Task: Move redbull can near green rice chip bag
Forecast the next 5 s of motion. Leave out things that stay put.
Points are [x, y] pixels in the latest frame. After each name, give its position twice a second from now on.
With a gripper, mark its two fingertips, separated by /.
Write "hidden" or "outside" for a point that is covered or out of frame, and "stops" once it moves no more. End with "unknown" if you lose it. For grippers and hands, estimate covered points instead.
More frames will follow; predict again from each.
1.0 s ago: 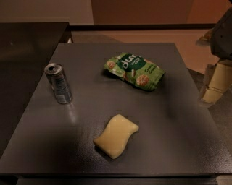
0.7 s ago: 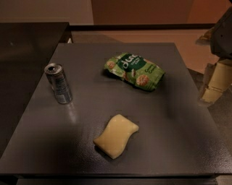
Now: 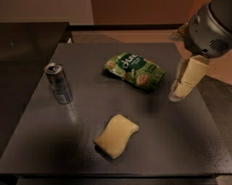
silver Red Bull can: [59, 83] [59, 83] [59, 83] [59, 83] [59, 83] [59, 83] [59, 83] [60, 81] [62, 74] [75, 65] [90, 63]
robot gripper: [175, 99]/[171, 37] [141, 92]/[137, 33] [114, 90]/[109, 34] [91, 90]/[83, 38] [73, 95]/[65, 45] [65, 98]/[58, 51] [61, 98]/[54, 56] [57, 86]/[54, 63] [59, 75]/[58, 59] [72, 65]/[71, 49] [87, 60]/[86, 46]

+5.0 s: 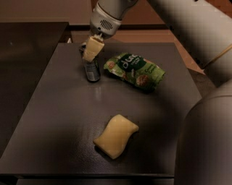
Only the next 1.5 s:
silver Red Bull can: [90, 63] [94, 63] stops
robot gripper: [87, 60]/[86, 46] [92, 61]/[92, 48] [94, 62]/[94, 48] [94, 62]/[94, 48]

